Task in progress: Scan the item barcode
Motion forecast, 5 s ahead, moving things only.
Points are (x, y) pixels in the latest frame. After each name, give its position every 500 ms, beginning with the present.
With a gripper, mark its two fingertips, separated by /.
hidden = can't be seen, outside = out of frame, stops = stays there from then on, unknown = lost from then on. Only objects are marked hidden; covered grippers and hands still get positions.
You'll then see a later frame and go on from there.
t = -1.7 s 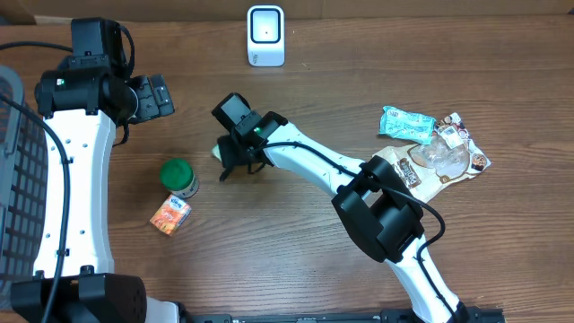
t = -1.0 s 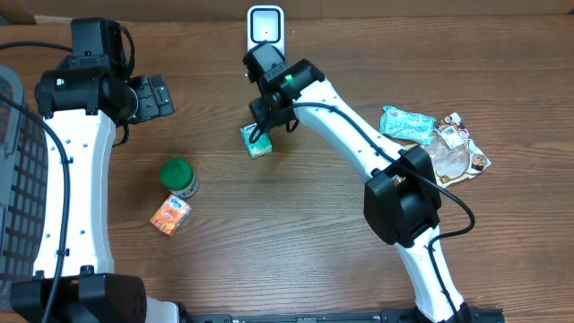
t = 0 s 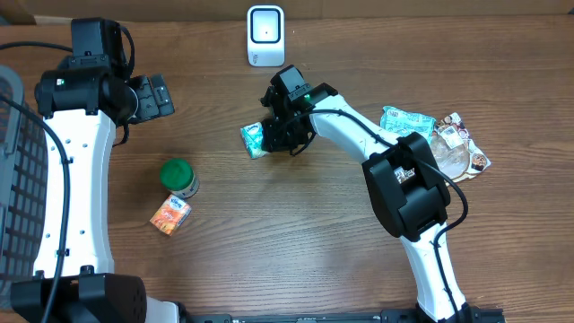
small teal tissue pack: (256, 141) (267, 118) (279, 96) (286, 98) (292, 83) hidden (273, 9) (273, 11) (258, 13) (341, 51) (409, 120)
robot's right gripper: (265, 149)/(267, 149) (270, 136)/(270, 136) (294, 101)/(294, 102) (294, 101)/(294, 101) (305, 127)/(305, 127) outside (283, 11)/(283, 11) (284, 21)/(284, 21) (283, 42)/(283, 42) (357, 64)/(357, 64) (422, 124)/(426, 126)

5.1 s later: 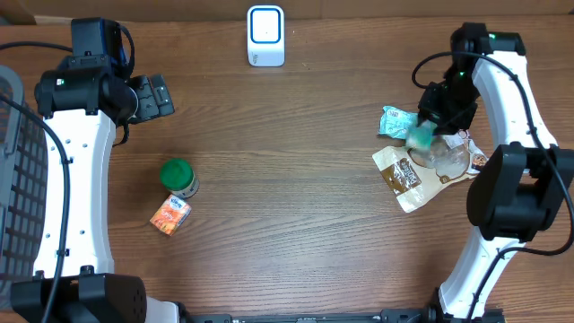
small orange tissue pack: (170, 214) (170, 214) (170, 214) (170, 214) (172, 211) (181, 192) (189, 174) (214, 176) (231, 180) stops
jar with green lid: (179, 178) (179, 178) (179, 178) (179, 178) (181, 175) (191, 160) (201, 145) (207, 136) (210, 132) stops
robot's left gripper: (113, 117)/(162, 102) (113, 117)/(162, 102) (114, 117)/(163, 102) (141, 150)/(141, 150) (143, 205)/(144, 205) (161, 231)/(161, 231) (175, 195)/(175, 195) (213, 188)/(213, 188) (218, 176)/(228, 176) (189, 124)/(223, 127) (116, 112)/(165, 100)
robot's right gripper: (417, 126)/(432, 133) (382, 121)/(402, 129) (299, 137)/(321, 137) (305, 138)/(327, 139) (310, 140)/(332, 141) (310, 139)/(334, 139) (310, 139)/(334, 139) (310, 138)/(334, 139) (309, 137)/(334, 137) (287, 133)/(311, 132) (238, 153)/(256, 150)

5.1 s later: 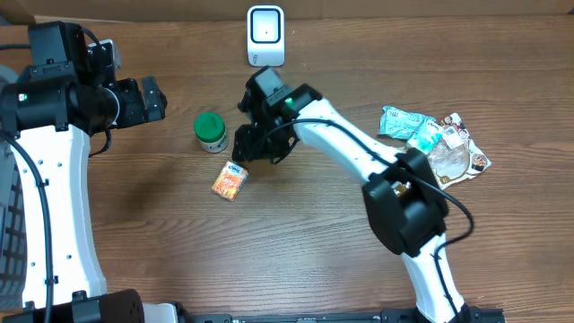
small orange tissue pack: (231, 180) (230, 181) (231, 181) (257, 175) (285, 161) (285, 161) (286, 161) (288, 162) (290, 157) (295, 146) (295, 151)
robot's right gripper: (236, 161)/(253, 159) (236, 167)/(249, 164) (233, 176)/(237, 174) (270, 162)/(270, 162) (290, 168)/(315, 163) (287, 146)/(302, 131) (290, 155)/(300, 144) (286, 162)/(295, 152) (298, 156)/(298, 156) (298, 145)/(307, 147) (301, 151)/(308, 152)

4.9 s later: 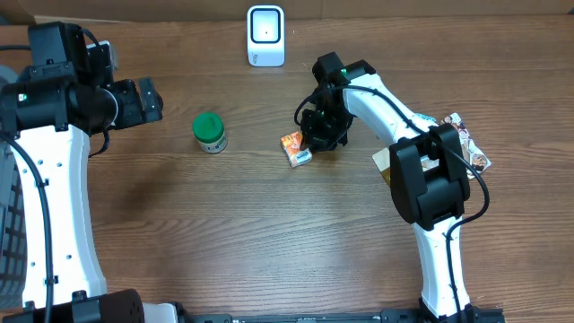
small orange tissue pack: (296, 149) (293, 159) (295, 161) (298, 129) (300, 98) (303, 66) (293, 97) (294, 55) hidden (268, 13) (268, 13)
robot's right gripper: (302, 150)/(309, 151) (299, 161)/(309, 161) (302, 164)/(315, 163) (307, 170)/(307, 170) (296, 129)/(297, 129) (311, 81)/(311, 81) (302, 100)/(302, 101) (303, 80)/(303, 80) (283, 3)/(283, 3) (278, 22)/(278, 22) (278, 22)/(278, 22)

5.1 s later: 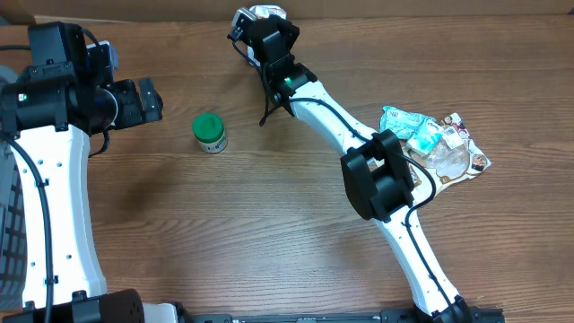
small orange tissue pack: (268, 13) (258, 17) (350, 88) (398, 130) (372, 151) (364, 155) stops
robot's left gripper: (108, 117)/(158, 103) (108, 117)/(158, 104) (108, 117)/(158, 103) (108, 117)/(158, 103) (108, 117)/(158, 103) (108, 117)/(158, 103) (108, 114)/(157, 100) (128, 111)/(165, 99) (169, 114)/(170, 114) (176, 116)/(176, 116) (184, 134)/(184, 134)
robot's right gripper: (279, 22)/(279, 22) (273, 34)/(273, 34) (374, 101)/(374, 101) (417, 138)/(431, 143) (403, 114)/(421, 121) (322, 102)/(345, 105) (308, 113)/(335, 115) (309, 114)/(339, 116) stops

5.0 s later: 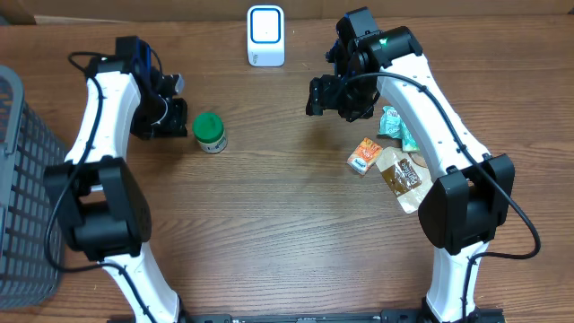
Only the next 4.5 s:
jar with green lid: (210, 132) (220, 130) (227, 127) (239, 129) (278, 147) (287, 153) (287, 153) (287, 153) (288, 153) (282, 147)
robot's left gripper: (184, 134)/(184, 134) (206, 142)/(206, 142) (204, 139)/(204, 139) (229, 125)/(229, 125) (267, 140)/(267, 140) (226, 112)/(231, 110) (165, 105)/(202, 88) (143, 108)/(181, 91) stops
robot's right gripper: (309, 114)/(340, 116) (308, 113)/(340, 115) (308, 113)/(340, 114) (308, 113)/(340, 114) (309, 115)/(341, 116) (305, 126)/(335, 117) (269, 154)/(301, 127) (276, 166)/(304, 141) (280, 162)/(300, 145) (274, 159)/(294, 146)

